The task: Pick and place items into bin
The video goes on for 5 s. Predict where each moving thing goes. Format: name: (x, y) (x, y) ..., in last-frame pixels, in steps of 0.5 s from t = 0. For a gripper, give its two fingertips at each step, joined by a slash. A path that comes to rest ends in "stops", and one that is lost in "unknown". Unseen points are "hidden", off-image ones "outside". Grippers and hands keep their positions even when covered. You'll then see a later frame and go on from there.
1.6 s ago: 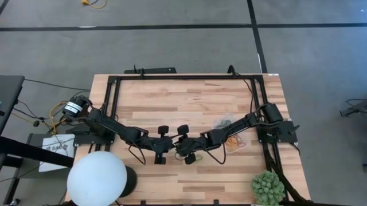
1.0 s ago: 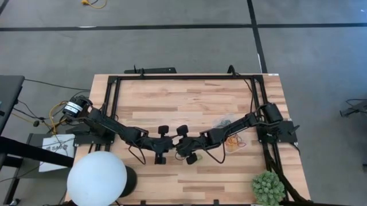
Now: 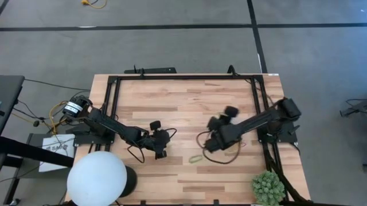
robot's left gripper: (169, 136)/(170, 140) (169, 136)/(170, 140) (169, 136)/(170, 140) (169, 136)/(170, 140) (181, 148)/(181, 152) (181, 145)/(181, 149) (179, 145)/(179, 149) stops
robot's right gripper: (219, 116)/(219, 116) (229, 124)/(229, 124) (227, 124)/(229, 122) (222, 127)/(223, 125) (208, 142)/(209, 140) (201, 163)/(200, 160) (197, 157)/(196, 154) (198, 159)/(197, 157) (198, 161)/(197, 159) (197, 157)/(196, 154) (197, 156)/(196, 154)

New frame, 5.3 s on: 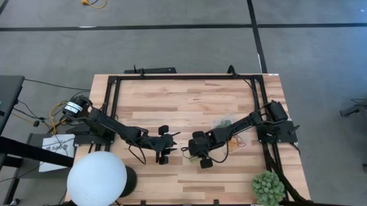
light green rubber band: (195, 159) hidden hidden hidden hidden (221, 126) hidden (221, 128) stops
robot's left gripper: (177, 145)/(177, 149) (177, 144)/(177, 149) (177, 144)/(177, 149) (177, 145)/(177, 149) (177, 145)/(177, 149) (177, 145)/(177, 149) (176, 143)/(176, 147) (141, 116)/(140, 121) (128, 127)/(125, 131) (123, 132)/(119, 136) (125, 132)/(122, 137)
robot's right gripper: (197, 154)/(197, 154) (202, 146)/(202, 146) (227, 126)/(227, 126) (224, 127)/(224, 127) (222, 131)/(224, 128) (227, 129)/(227, 127) (215, 126)/(216, 124) (233, 120)/(233, 117) (244, 125)/(242, 122) (244, 126)/(243, 123) (240, 130)/(239, 127)

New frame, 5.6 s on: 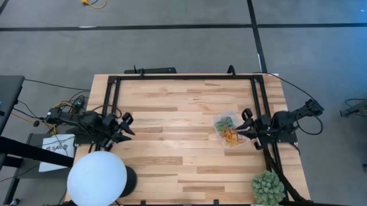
robot's left gripper: (135, 134)/(132, 138) (143, 130)/(141, 134) stops

